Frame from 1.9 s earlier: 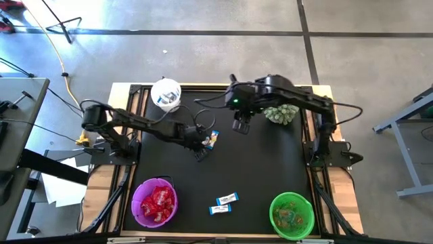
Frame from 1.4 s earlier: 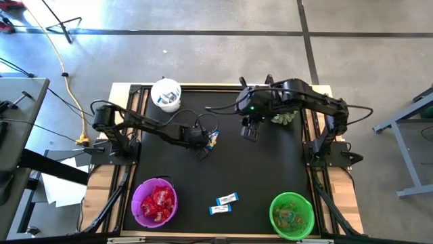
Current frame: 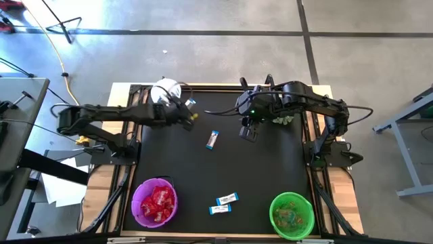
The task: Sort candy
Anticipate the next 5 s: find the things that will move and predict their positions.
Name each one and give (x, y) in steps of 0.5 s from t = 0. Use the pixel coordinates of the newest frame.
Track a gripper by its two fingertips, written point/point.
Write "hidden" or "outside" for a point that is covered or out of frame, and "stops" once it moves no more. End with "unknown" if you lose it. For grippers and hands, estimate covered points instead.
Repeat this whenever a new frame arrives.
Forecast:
blue and white candy bar: (189, 104) hidden hidden hidden hidden (166, 99) (166, 99) (166, 99) (166, 99) hidden hidden
blue and white candy bar: (212, 140) (212, 140) (212, 140) (212, 140) (212, 140) (212, 140) (212, 140) (213, 138) (213, 136) (187, 110) (162, 83)
left gripper: (189, 107)/(186, 104) (170, 96)/(166, 93) (170, 95)/(163, 91) (185, 111)/(180, 106) (200, 127)/(198, 121) (212, 140)/(212, 133) (212, 141)/(212, 136) (213, 140)/(212, 136) (213, 139)/(211, 135) (188, 113)/(185, 110) (163, 87)/(159, 85)

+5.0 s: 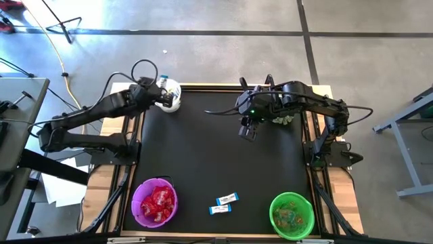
blue and white candy bar: (162, 83) hidden hidden (166, 96) stops
left gripper: (163, 87)/(159, 85) (167, 92)/(160, 88) (177, 113)/(174, 105) (199, 157)/(201, 150) (214, 188)/(217, 180) (219, 197)/(223, 189) (222, 201)/(224, 193) (222, 203)/(224, 195) stops
right gripper: (241, 78)/(244, 77) (241, 78)/(244, 77) (238, 84)/(241, 83) (251, 99)/(254, 98) (263, 118)/(267, 117) (268, 128)/(271, 127) stops

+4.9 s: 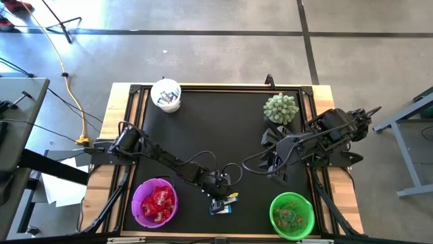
blue and white candy bar: (227, 200) (224, 192) (216, 157) (198, 116) hidden hidden hidden hidden hidden (168, 97) (168, 97)
left gripper: (223, 203)/(223, 199) (221, 195)/(221, 191) (214, 161)/(212, 157) (198, 120)/(194, 118) (183, 97)/(179, 95) (171, 86)/(168, 83) (172, 83)/(167, 79) (175, 83)/(169, 79) (181, 88)/(177, 83) (198, 122)/(197, 115) (205, 151)/(206, 144)
right gripper: (267, 129)/(270, 128) (267, 128)/(270, 127) (268, 126)/(271, 125) (268, 119)/(272, 118) (267, 109)/(270, 108) (263, 97)/(267, 96) (261, 82)/(264, 81) (260, 69)/(262, 68) (260, 65)/(262, 65) (260, 65)/(262, 64) (257, 93)/(260, 92)

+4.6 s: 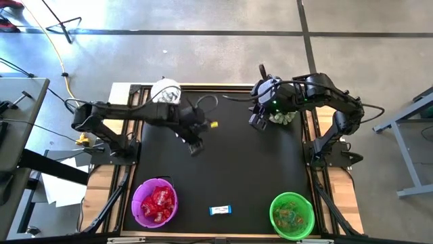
left gripper: (202, 130)/(202, 123) (206, 157)/(207, 149) (210, 183)/(213, 176) (214, 206)/(218, 198) (216, 211)/(219, 203) (218, 213)/(220, 205) (220, 212)/(221, 206) (220, 210)/(222, 206) (220, 209)/(221, 204) (219, 207)/(221, 203) (209, 165)/(209, 161)
right gripper: (260, 65)/(262, 64) (256, 100)/(259, 99) (253, 136)/(256, 134) (251, 165)/(254, 162) (252, 168)/(256, 165) (253, 168)/(256, 165) (253, 167)/(256, 165) (253, 167)/(256, 165) (253, 167)/(256, 165) (252, 167)/(256, 165) (242, 150)/(245, 148)

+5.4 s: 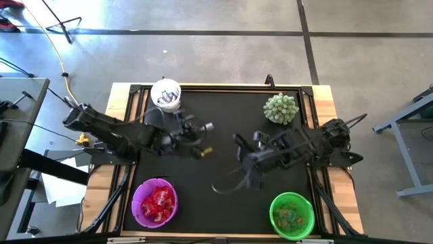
blue and white candy bar: (205, 128) (196, 109) (191, 99) hidden hidden hidden hidden (168, 97) stops
left gripper: (202, 131)/(200, 127) (193, 112)/(191, 108) (186, 99)/(184, 95) (179, 88)/(176, 85) (171, 79)/(167, 76) (164, 75)/(160, 72) (165, 78)/(160, 74) (166, 82)/(162, 77) (165, 79)/(161, 75) (167, 76)/(163, 72) (169, 74)/(166, 70)
right gripper: (233, 136)/(237, 134) (233, 107)/(236, 106) (236, 83)/(239, 82) (242, 64)/(245, 62) (247, 54)/(250, 52) (250, 52)/(253, 50) (251, 52)/(254, 49) (252, 52)/(255, 49) (253, 46)/(256, 43) (252, 50)/(255, 48) (249, 56)/(253, 53)

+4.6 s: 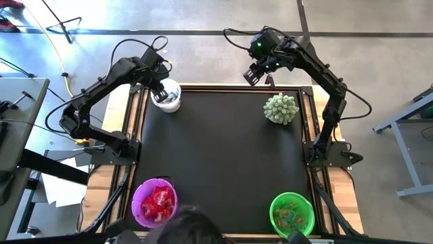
left gripper: (167, 75)/(164, 71) (170, 74)/(167, 69) (172, 71)/(169, 66) (173, 67)/(171, 62) (182, 61)/(179, 57) (186, 54)/(182, 49) (187, 46)/(183, 41) (187, 46)/(183, 41) (187, 50)/(183, 45) (188, 54)/(184, 48) (189, 57)/(185, 52)
right gripper: (252, 52)/(255, 49) (249, 57)/(252, 54) (256, 53)/(259, 50) (269, 57)/(271, 53) (267, 77)/(270, 72) (266, 80)/(269, 75) (264, 83)/(267, 79) (265, 90)/(267, 86) (260, 99)/(261, 95) (257, 122)/(258, 118) (255, 146)/(256, 140)

